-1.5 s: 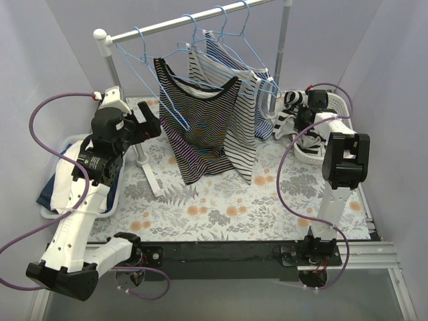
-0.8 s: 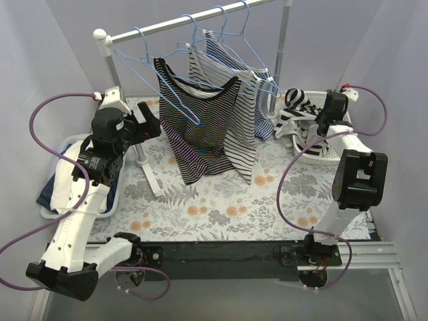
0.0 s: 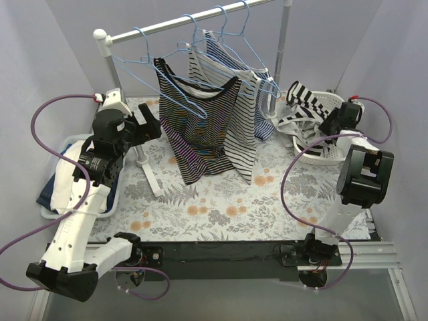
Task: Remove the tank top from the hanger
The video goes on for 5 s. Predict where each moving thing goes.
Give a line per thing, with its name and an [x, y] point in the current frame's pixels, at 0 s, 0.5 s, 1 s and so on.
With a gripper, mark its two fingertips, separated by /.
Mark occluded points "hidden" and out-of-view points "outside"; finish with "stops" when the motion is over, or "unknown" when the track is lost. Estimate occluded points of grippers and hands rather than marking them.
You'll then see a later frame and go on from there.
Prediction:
blue wire hanger: [199, 66] [199, 66] [199, 66] [199, 66] [199, 66] [199, 66] [199, 66] [197, 62] stops
blue wire hanger: [156, 78] [155, 78] [154, 78] [154, 78] [155, 78] [155, 79] [155, 80] [152, 71] [149, 62] [148, 64] [148, 67]
white clothes rack: [199, 84] [199, 84] [199, 84] [199, 84] [199, 84] [199, 84] [199, 84] [197, 79] [195, 75] stops
robot's left gripper: [133, 130]/[159, 122] [133, 129]/[159, 122] [133, 130]/[159, 122] [132, 130]/[158, 122] [132, 130]/[158, 123] [129, 132]/[155, 123] [130, 135]/[155, 125] [122, 129]/[145, 118] [125, 124]/[147, 114] [131, 124]/[152, 114] [131, 127]/[153, 117]
robot's right gripper: [321, 125]/[328, 130] [297, 110]/[307, 114] [294, 114]/[294, 114] [309, 107]/[309, 107] [328, 118]/[328, 118] [305, 123]/[322, 131] [280, 130]/[299, 132] [266, 145]/[283, 145] [267, 134]/[285, 135] [271, 140]/[286, 139] [276, 140]/[284, 139]

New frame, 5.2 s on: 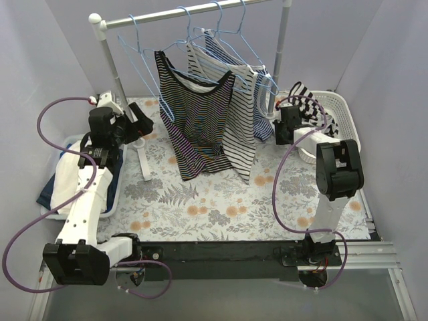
robot's left gripper: [130, 131]/[152, 121] [131, 134]/[153, 124] [131, 134]/[153, 124] [131, 134]/[153, 125] [132, 135]/[153, 126] [132, 136]/[154, 127] [132, 130]/[154, 122] [147, 98]/[167, 95] [209, 84]/[228, 80] [210, 83]/[230, 76] [212, 76]/[224, 70]
robot's right gripper: [279, 141]/[282, 140] [273, 145]/[286, 144] [273, 142]/[286, 140] [276, 149]/[286, 148] [274, 148]/[287, 147] [276, 145]/[282, 145] [277, 150]/[283, 150] [276, 149]/[292, 148] [274, 144]/[290, 144] [267, 153]/[283, 152] [267, 157]/[283, 156]

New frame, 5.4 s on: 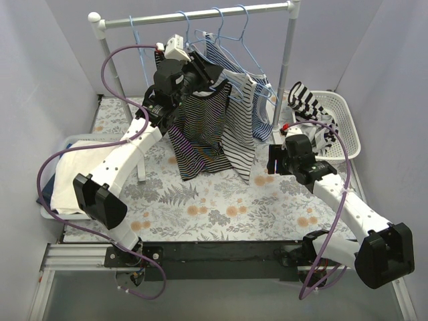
black striped tank top: [195, 124] [193, 122] [192, 117] [192, 115] [190, 123] [188, 143] [190, 160] [193, 169] [196, 179] stops
blue wire hanger: [193, 64] [193, 64] [195, 62] [193, 60] [188, 76] [180, 113] [184, 146] [199, 164] [212, 176] stops
blue wire hanger: [143, 72] [142, 72] [148, 70] [152, 70] [142, 70] [143, 66] [144, 66] [134, 70] [135, 72] [146, 70] [143, 69]
robot's left gripper: [215, 70]/[221, 67] [218, 68]/[219, 67] [219, 71]/[220, 70] [218, 69]/[219, 68] [212, 87]/[214, 87] [197, 133]/[199, 132] [192, 169]/[194, 169] [204, 186]/[205, 187] [213, 196]/[214, 196] [216, 195]/[216, 195] [217, 194]/[217, 194]
robot's right gripper: [268, 165]/[284, 165] [267, 168]/[283, 167] [267, 169]/[283, 168] [267, 169]/[282, 169] [267, 169]/[283, 168] [269, 169]/[285, 168] [267, 170]/[282, 168] [252, 169]/[265, 164] [233, 162]/[245, 157] [225, 154]/[235, 151] [226, 147]/[232, 146]

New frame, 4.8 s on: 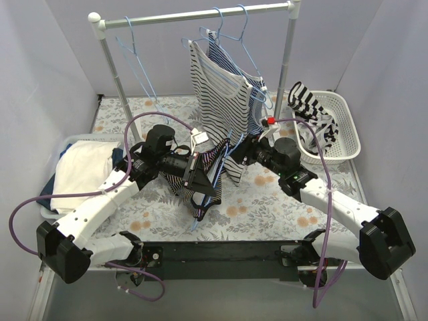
black striped tank top: [197, 179] [197, 178] [201, 178] [209, 178] [206, 180] [207, 186] stops
blue wire hanger: [215, 175] [215, 175] [216, 179] [214, 185] [215, 179] [219, 175] [220, 171] [222, 169] [223, 168] [228, 168] [239, 167]
robot's left gripper: [217, 195]/[217, 195] [217, 195]/[217, 195] [215, 200]/[215, 200] [208, 210]/[208, 210] [213, 200]/[214, 200] [219, 196]/[219, 196] [224, 187]/[225, 187] [226, 183]/[227, 183] [226, 185]/[227, 185] [221, 183]/[228, 182] [202, 199]/[213, 201]
robot's right gripper: [225, 148]/[233, 146] [226, 147]/[233, 145] [237, 146]/[237, 146] [250, 137]/[250, 137] [249, 150]/[249, 150] [246, 150]/[258, 146] [237, 153]/[248, 147] [230, 151]/[240, 145] [230, 143]/[230, 143] [233, 143]/[233, 143] [251, 145]/[251, 145]

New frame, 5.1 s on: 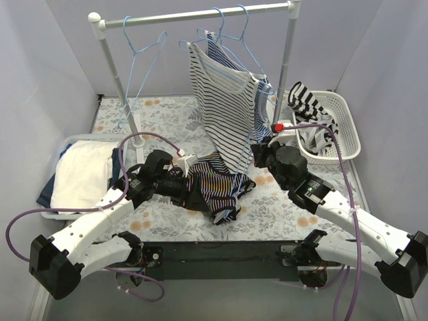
blue wire hanger: [242, 167] [243, 165] [245, 163] [249, 168] [256, 178] [257, 174] [256, 171] [255, 167] [253, 169] [248, 172] [240, 178]
robot's left gripper: [198, 206]/[209, 209] [205, 201]/[218, 202] [217, 203]/[219, 203] [218, 204]/[219, 204] [209, 202]/[210, 202] [200, 181]/[216, 181] [224, 179]/[237, 186] [228, 194]/[236, 200] [229, 195]/[231, 196] [228, 197]/[230, 198] [211, 212]/[212, 213]
robot's right gripper: [253, 144]/[253, 144] [254, 141]/[254, 141] [256, 140]/[256, 140] [265, 141]/[265, 141] [279, 146]/[279, 146] [284, 139]/[284, 139] [278, 139]/[278, 139] [276, 136]/[276, 136] [278, 140]/[278, 140] [273, 142]/[285, 144] [283, 142]/[297, 145]

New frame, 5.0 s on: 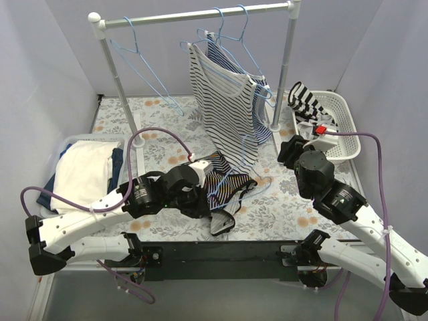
blue wire hanger: [239, 178] [219, 166] [203, 143] [204, 130] [191, 112] [188, 98] [184, 81] [181, 65] [180, 59] [184, 57] [183, 68]
robot's left gripper: [209, 212]/[210, 213] [196, 199]/[198, 199] [185, 182]/[187, 182] [191, 166]/[193, 165] [186, 146]/[188, 145] [180, 138]/[182, 138] [173, 125]/[175, 125] [170, 112]/[173, 112] [167, 104]/[170, 103] [176, 108]/[178, 107] [172, 127]/[186, 125]
robot's right gripper: [283, 142]/[297, 146] [281, 143]/[296, 147] [279, 146]/[294, 149] [278, 148]/[294, 151] [278, 151]/[293, 154] [275, 152]/[291, 156] [275, 153]/[291, 157] [274, 154]/[290, 157] [271, 155]/[287, 158] [269, 157]/[285, 159] [258, 168]/[275, 168]

